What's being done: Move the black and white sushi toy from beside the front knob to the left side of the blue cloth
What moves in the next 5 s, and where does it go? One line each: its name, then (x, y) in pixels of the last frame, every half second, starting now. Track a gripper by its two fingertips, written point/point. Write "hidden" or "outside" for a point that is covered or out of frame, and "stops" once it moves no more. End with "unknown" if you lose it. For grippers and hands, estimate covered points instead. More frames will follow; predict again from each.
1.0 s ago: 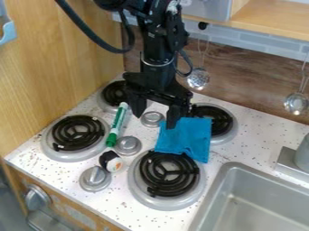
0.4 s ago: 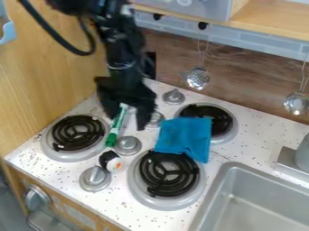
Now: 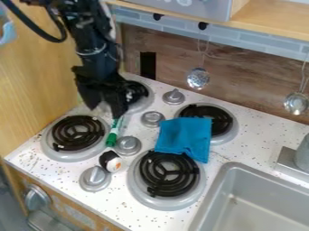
black and white sushi toy: (111, 162) (111, 162) (111, 162) (111, 162) (111, 162) (111, 162) (111, 162) (111, 162) (113, 159) (117, 157) (121, 156)
black robot gripper: (92, 109)/(116, 119) (87, 119)/(108, 131) (83, 131)/(102, 146) (82, 140)/(101, 156) (83, 147)/(101, 163) (84, 154)/(102, 171) (86, 159)/(103, 175) (91, 159)/(108, 173) (100, 155)/(119, 169) (106, 155)/(123, 168) (111, 154)/(126, 166)

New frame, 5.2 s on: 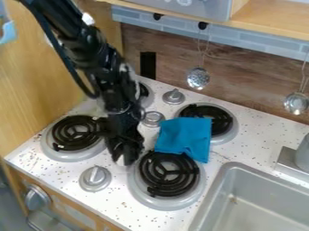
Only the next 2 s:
black and white sushi toy: (123, 155) (139, 127) (148, 113) (148, 120) (147, 126)
black robot gripper: (113, 154)/(127, 165) (130, 127)/(145, 135) (139, 114)/(153, 121) (134, 121)/(152, 129) (129, 127)/(150, 136)

